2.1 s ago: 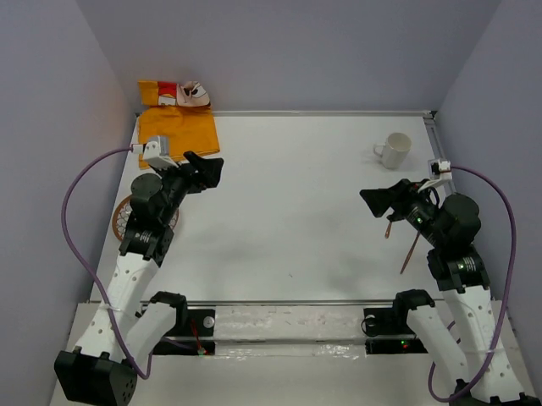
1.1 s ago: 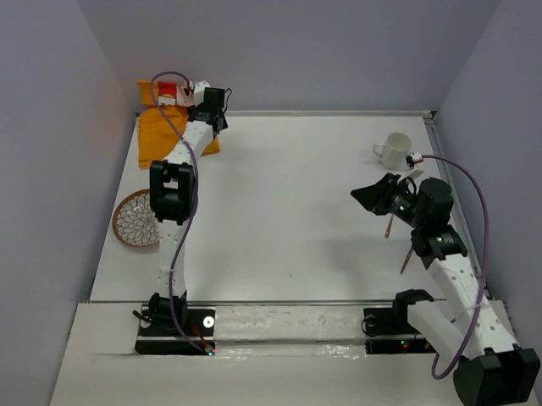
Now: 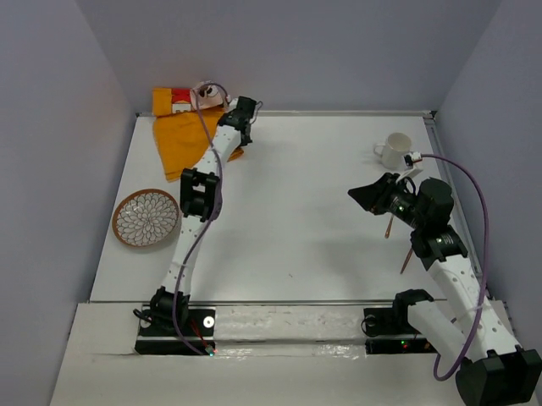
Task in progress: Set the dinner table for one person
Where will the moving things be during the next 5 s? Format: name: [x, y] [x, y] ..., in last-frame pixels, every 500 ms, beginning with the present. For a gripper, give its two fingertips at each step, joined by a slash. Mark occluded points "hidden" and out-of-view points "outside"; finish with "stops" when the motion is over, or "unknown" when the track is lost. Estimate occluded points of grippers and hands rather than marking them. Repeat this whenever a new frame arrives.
orange Mickey Mouse placemat: [195, 131] [263, 161] [260, 196] [257, 211] [257, 211] [257, 211] [256, 210] [253, 209] stops
robot's left gripper: [238, 145]/[238, 145] [291, 186]/[291, 186] [257, 248]/[258, 249] [286, 152]/[308, 153] [283, 165]/[301, 167] [284, 175]/[284, 175] [277, 172]/[277, 172] [267, 193]/[267, 193] [259, 214]/[259, 214] stops
robot's right gripper: [348, 190]/[350, 190] [357, 195]/[360, 196] [354, 202]/[359, 203] [344, 200]/[349, 201] [340, 188]/[347, 191] [327, 180]/[338, 184] [317, 179]/[329, 183] [313, 185]/[321, 187] [305, 177]/[318, 178] [283, 157]/[299, 154] [275, 162]/[284, 161]

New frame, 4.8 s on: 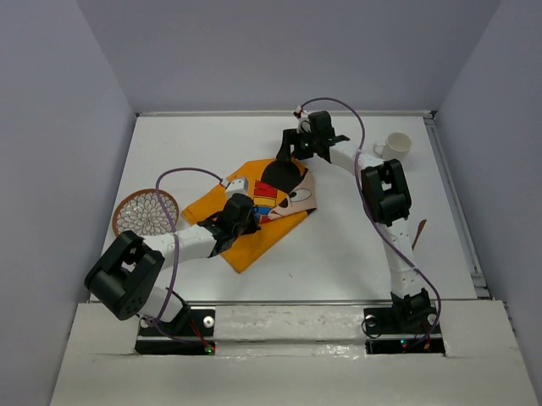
orange Mickey Mouse placemat: [252, 209] [252, 211] [269, 195] [325, 161] [347, 210] [339, 225] stops
robot's left gripper: [257, 219]/[257, 219] [254, 215]/[254, 215] [240, 196]/[240, 196] [200, 139]/[200, 139] [266, 182]/[273, 180] [295, 195]/[311, 196] [296, 207]/[308, 209] [296, 206]/[310, 209] [301, 207]/[305, 208] [299, 208]/[301, 208] [302, 202]/[309, 203]
robot's right gripper: [277, 158]/[290, 157] [279, 170]/[279, 170] [297, 151]/[297, 151] [355, 129]/[355, 129] [344, 154]/[344, 154] [347, 214]/[347, 214] [353, 223]/[353, 223] stops

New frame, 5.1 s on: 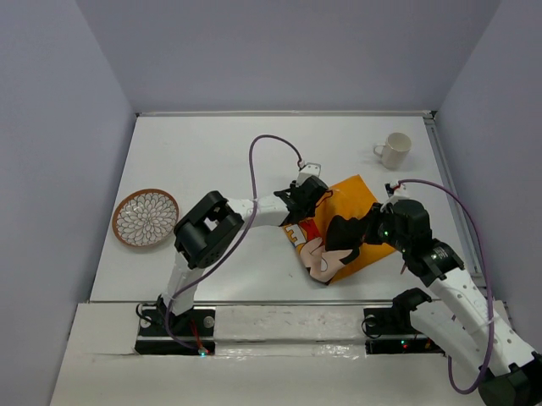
orange Mickey Mouse placemat: [338, 228] [338, 228] [337, 227] [290, 152] [276, 123] [296, 184] [302, 190] [304, 192] [304, 194] [296, 194] [285, 192]
robot's left gripper: [300, 204]/[309, 206] [304, 205]/[304, 205] [284, 188]/[284, 188] [204, 100]/[204, 100] [183, 120]/[183, 120] [201, 211]/[201, 211] [209, 221]/[225, 214] [210, 222]/[226, 216] [216, 216]/[216, 216] [210, 216]/[210, 216] [197, 226]/[213, 218]
robot's right gripper: [349, 226]/[349, 226] [349, 226]/[349, 226] [351, 220]/[351, 220] [345, 118]/[345, 118] [359, 118]/[359, 118] [342, 226]/[342, 226] [339, 225]/[357, 231] [344, 216]/[361, 221] [334, 204]/[351, 210] [311, 185]/[325, 189] [297, 178]/[312, 181]

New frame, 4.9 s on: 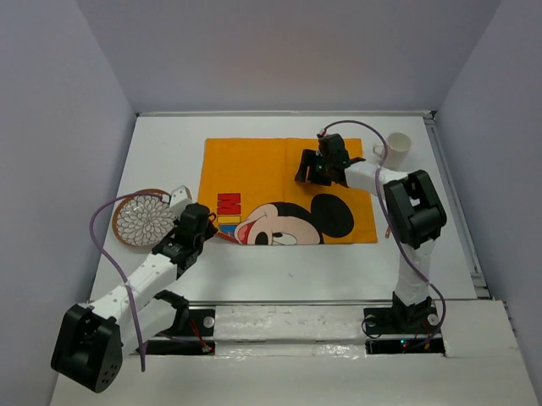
flower-patterned plate: [146, 217] [146, 217] [146, 217] [146, 217] [146, 217] [146, 217] [145, 217] [145, 217] [181, 205] [255, 186] [281, 182]
robot's left gripper: [203, 224]/[209, 220] [199, 203]/[220, 193] [194, 173]/[222, 169] [183, 173]/[214, 170] [156, 163]/[189, 157] [158, 169]/[190, 163] [159, 172]/[191, 167] [157, 172]/[189, 167] [139, 175]/[171, 169] [156, 173]/[188, 169] [161, 172]/[192, 168]
robot's right gripper: [296, 179]/[311, 181] [328, 186]/[333, 187] [344, 227]/[344, 227] [338, 218]/[349, 222] [208, 198]/[223, 196] [170, 216]/[184, 217] [167, 217]/[175, 219] [172, 221]/[172, 221] [200, 195]/[200, 195] [298, 171]/[299, 171] [302, 190]/[302, 190]

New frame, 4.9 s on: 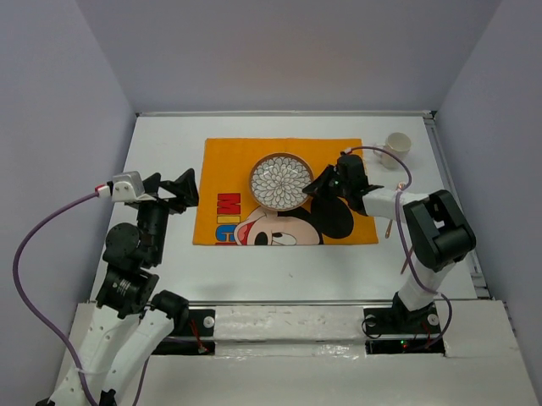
white mug: [394, 151] [394, 151] [394, 151] [394, 151] [394, 151] [394, 151] [394, 151] [381, 137] [360, 134] [350, 139] [349, 141]
robot's right gripper: [303, 189]/[303, 190] [303, 192]/[303, 192] [305, 191]/[305, 191] [301, 180]/[314, 191] [363, 157]/[378, 166] [386, 123]/[401, 128] [389, 137]/[394, 138] [388, 130]/[388, 130] [348, 120]/[348, 120] [344, 132]/[344, 132] [341, 130]/[346, 129]

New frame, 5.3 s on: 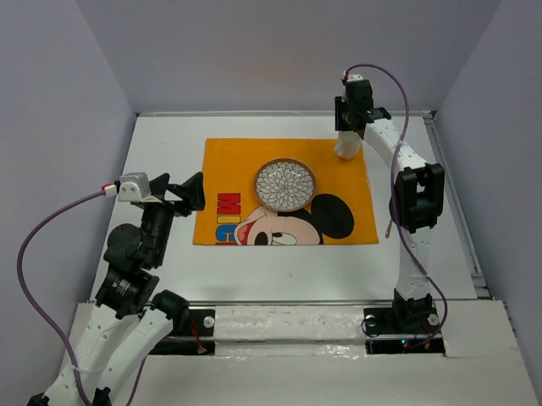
copper fork: [395, 209] [395, 209] [395, 209] [395, 206] [375, 197] [262, 190] [234, 192] stops
robot's left gripper: [169, 173]/[200, 172] [166, 174]/[197, 173] [168, 175]/[200, 176] [169, 176]/[200, 177] [170, 175]/[201, 176] [166, 175]/[197, 174] [168, 174]/[199, 174] [169, 174]/[200, 175] [172, 176]/[203, 177] [172, 179]/[202, 183] [172, 183]/[202, 188]
robot's right gripper: [340, 124]/[348, 123] [390, 156]/[399, 159] [388, 209]/[395, 212] [395, 206]/[396, 206] [379, 179]/[379, 179] [240, 177]/[240, 177] [235, 186]/[235, 186] [226, 188]/[236, 189] [311, 148]/[320, 151] [422, 215]/[429, 224] [409, 246]/[416, 254]

